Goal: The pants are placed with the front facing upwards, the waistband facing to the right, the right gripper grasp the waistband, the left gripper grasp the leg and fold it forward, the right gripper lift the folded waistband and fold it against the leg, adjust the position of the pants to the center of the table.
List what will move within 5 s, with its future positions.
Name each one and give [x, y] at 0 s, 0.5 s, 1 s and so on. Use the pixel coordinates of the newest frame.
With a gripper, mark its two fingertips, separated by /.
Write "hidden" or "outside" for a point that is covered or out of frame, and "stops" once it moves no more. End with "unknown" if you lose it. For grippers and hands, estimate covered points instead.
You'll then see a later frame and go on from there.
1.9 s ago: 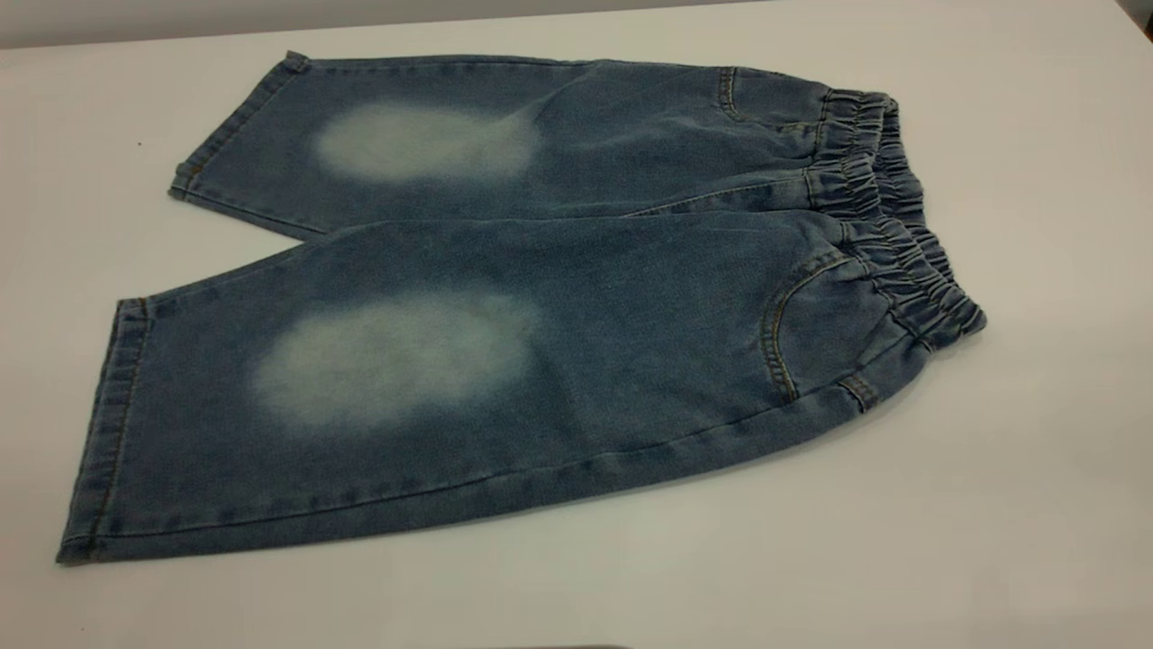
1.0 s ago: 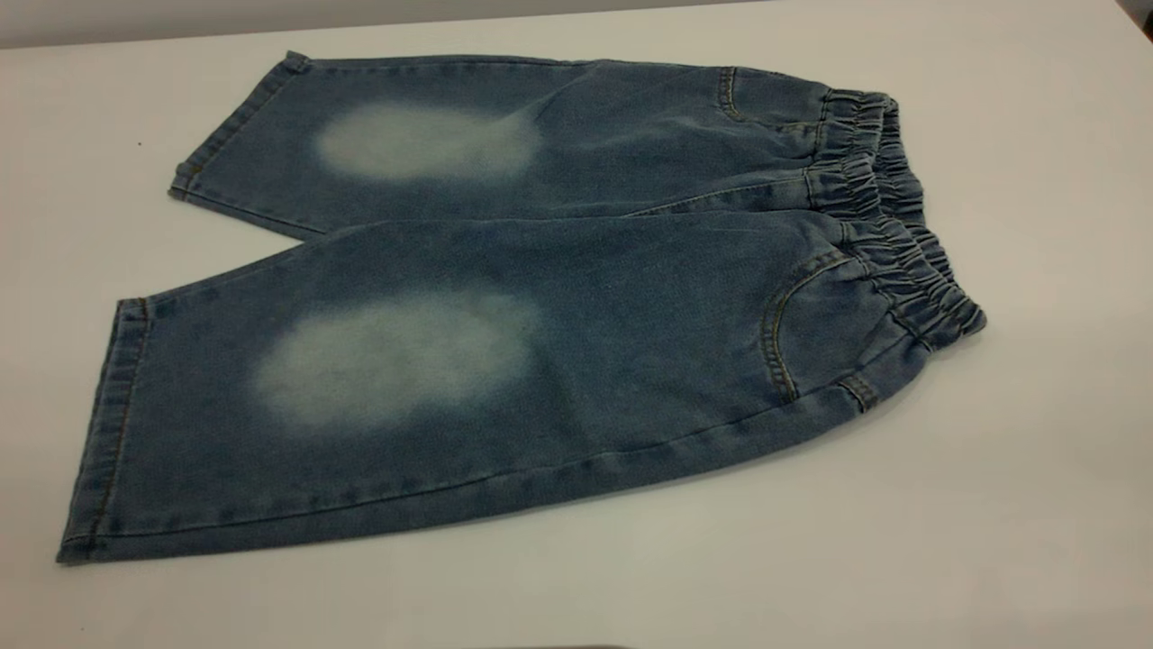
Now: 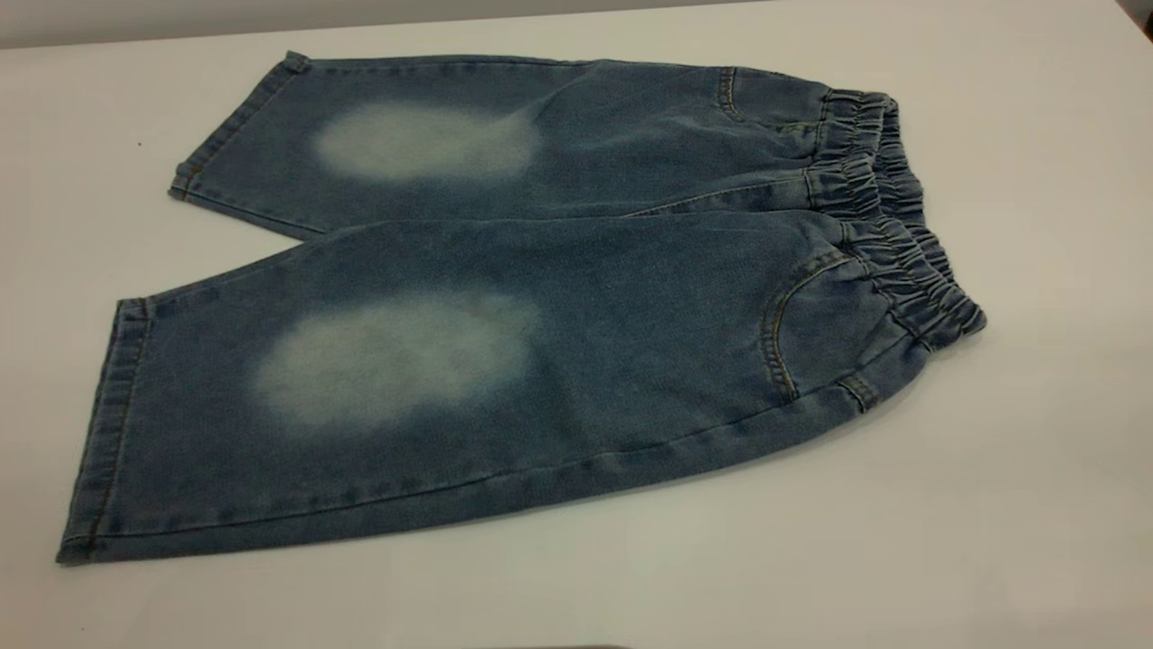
robot's right gripper: outside outside outside outside outside [965, 78]/[1038, 143] [895, 257]/[960, 314] [937, 278]/[995, 331] [891, 270]/[933, 328] [894, 298]/[904, 314] [910, 279]/[913, 283]

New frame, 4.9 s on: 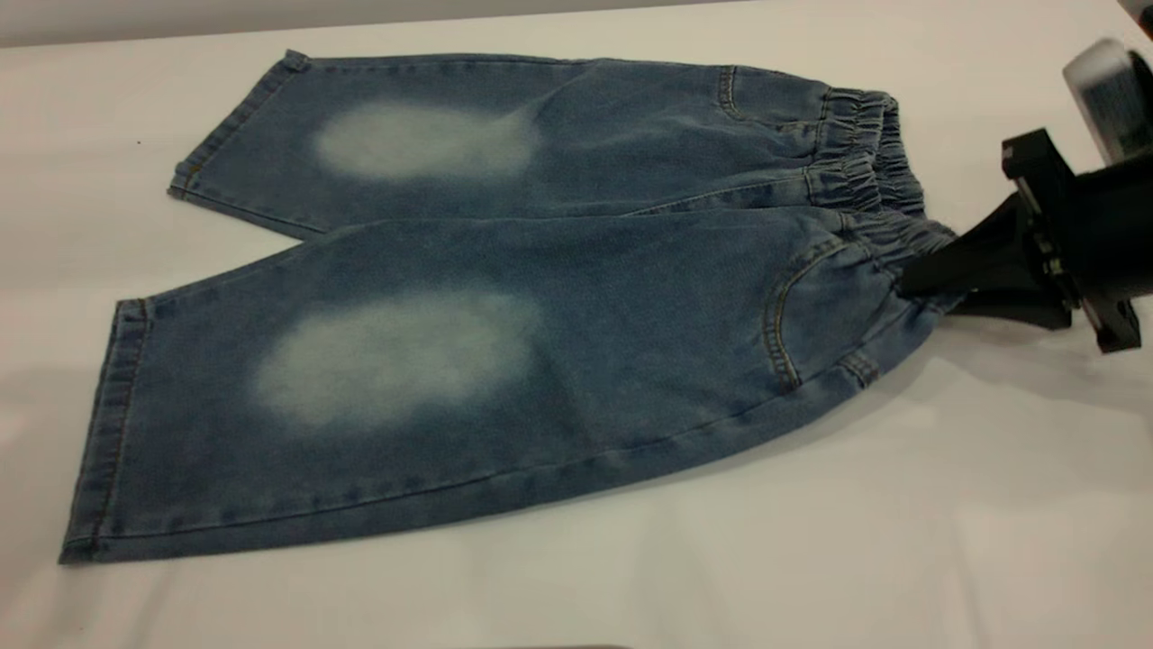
blue denim pants: [510, 296] [512, 294] [512, 294] [512, 294] [512, 294] [512, 294] [514, 289] [535, 292] [564, 300] [587, 255] [598, 215]
robot's left gripper: outside outside/[40, 370] outside/[78, 467] [13, 551]/[97, 536] [65, 546]/[145, 537] [75, 548]/[139, 541] [103, 539]/[111, 538] [41, 384]/[50, 383] [41, 294]/[50, 293] [33, 200]/[42, 200] [211, 124]/[218, 125]
robot's right gripper: [906, 292]/[909, 296] [912, 270]/[915, 274] [912, 270]/[915, 274] [912, 270]/[915, 274] [912, 270]/[915, 275] [912, 270]/[915, 275] [912, 270]/[915, 274] [915, 232]/[918, 236] [949, 243]/[952, 247] [992, 221]/[996, 225] [1004, 175]/[1009, 179]

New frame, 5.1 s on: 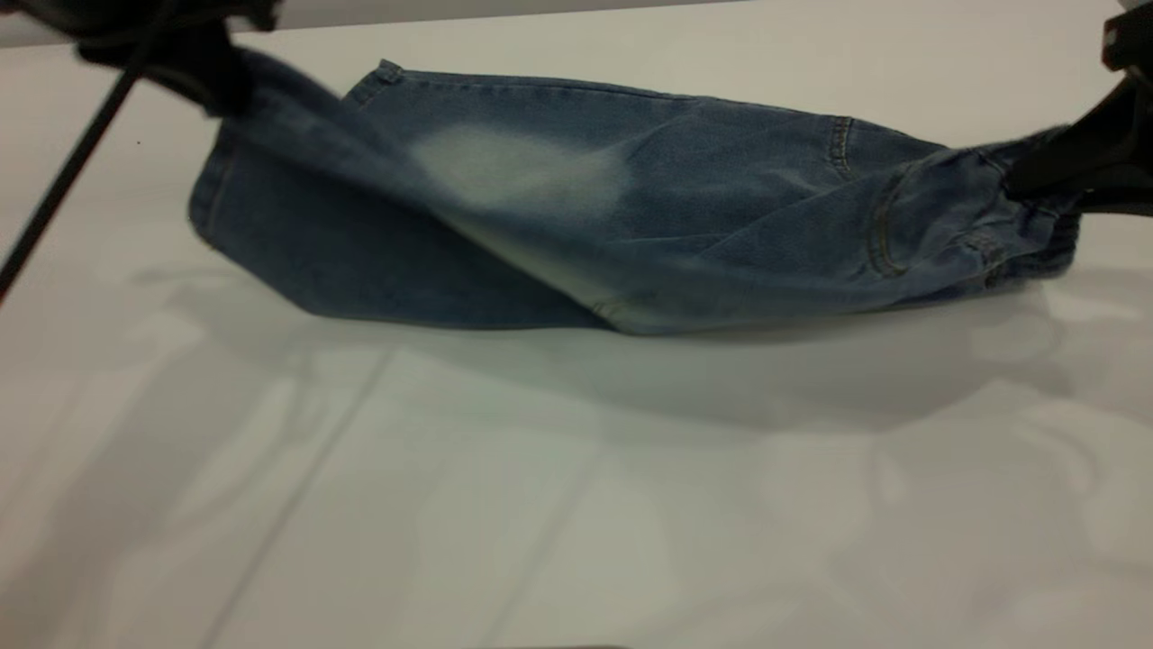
blue denim pants: [600, 209] [639, 175] [659, 144] [672, 128] [682, 123] [685, 120] [674, 124] [661, 131] [648, 137] [660, 136] [674, 133]
robot's left gripper: [234, 108]/[241, 108] [329, 62]/[334, 63] [367, 21]/[372, 22] [379, 47]/[384, 48] [389, 40]/[393, 41] [373, 52]/[378, 53] [331, 29]/[338, 30] [303, 18]/[361, 29] [286, 26]/[353, 39] [325, 30]/[391, 44] [396, 26]/[462, 43]
robot's right gripper: [1012, 186]/[1016, 190] [1017, 130]/[1021, 134] [1017, 20]/[1022, 24] [991, 31]/[995, 34] [989, 8]/[1018, 26] outside/[1031, 32] outside outside/[986, 11] [963, 41]/[1025, 95] [975, 89]/[1029, 144] [998, 89]/[1035, 138]

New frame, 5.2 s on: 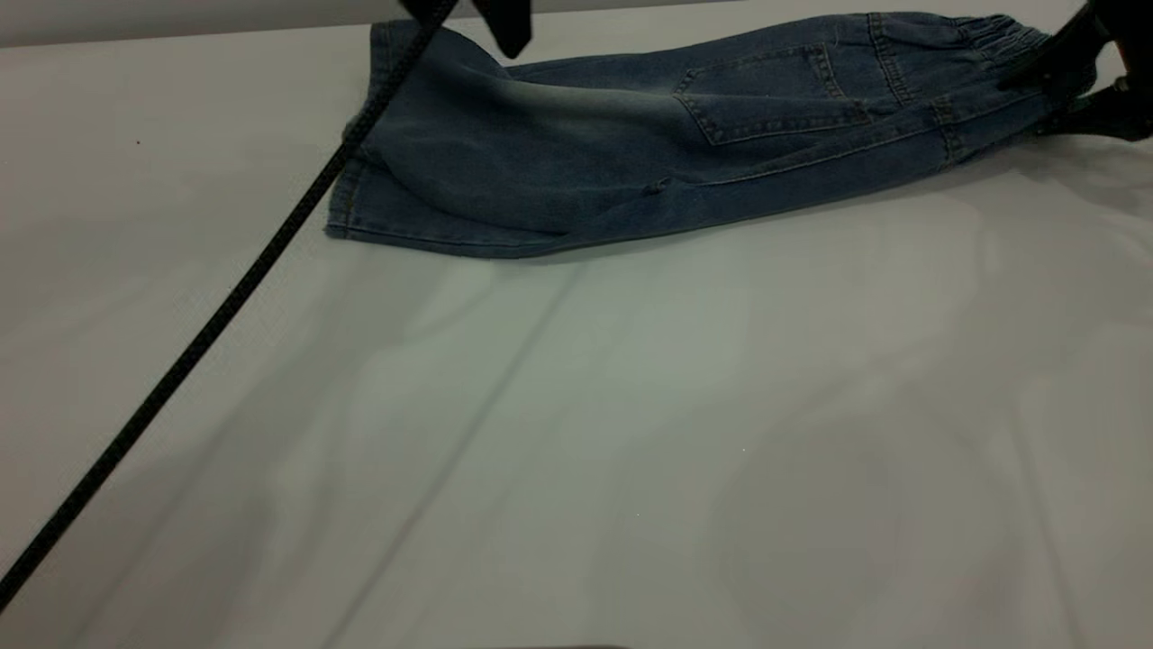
blue denim pants: [677, 132] [676, 133] [627, 137] [604, 132] [580, 127] [576, 125] [573, 121] [604, 132] [641, 146] [635, 157] [622, 167]
robot's left gripper: [443, 26]/[509, 46] [513, 47]/[576, 63] [573, 133]/[629, 152] [577, 152]/[632, 172] [515, 90]/[572, 115] [335, 49]/[398, 68] [330, 135]/[389, 153] [405, 159]/[462, 177] [465, 158]/[521, 180] outside outside
robot's right gripper: [1006, 87]/[1031, 120] [1006, 91]/[1011, 98] [929, 30]/[935, 37] outside outside outside outside outside outside outside outside

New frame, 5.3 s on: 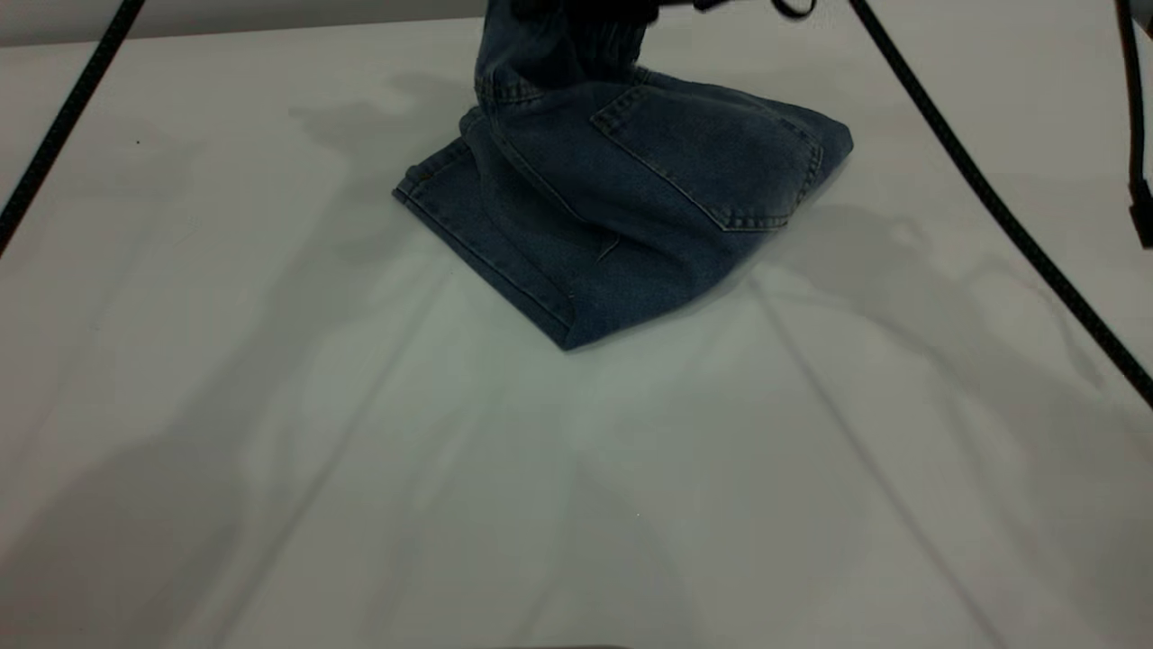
blue denim pants: [614, 173] [607, 173] [600, 173] [593, 173] [595, 176] [596, 178] [596, 178] [609, 185] [638, 199] [667, 213] [677, 218]
robot's left gripper: outside outside outside [530, 53]/[541, 96] [578, 173]/[590, 217] [591, 194]/[652, 220] [602, 75]/[639, 122] [594, 152]/[599, 203] [585, 172]/[634, 211] [653, 216]/[723, 230] [691, 141]/[765, 152]
robot's right gripper: [518, 6]/[531, 11] [510, 22]/[585, 44] outside outside outside outside outside outside outside outside outside

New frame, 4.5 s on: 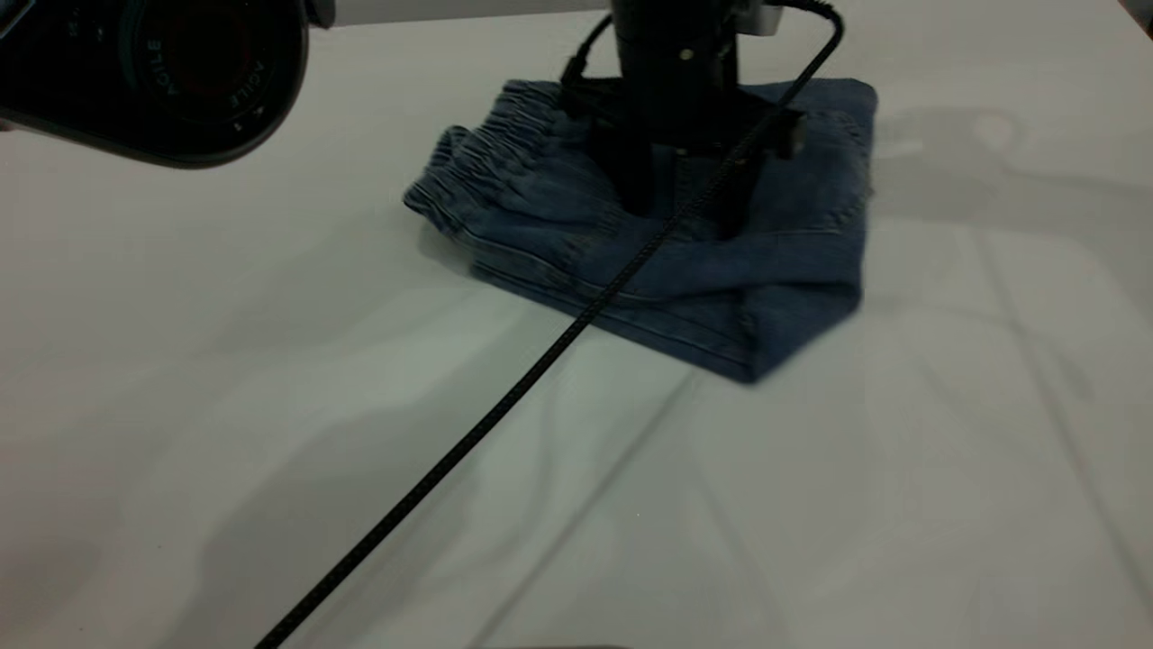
robot's left gripper: [648, 213]/[718, 229] [690, 151]/[763, 162] outside outside outside outside outside outside outside outside outside

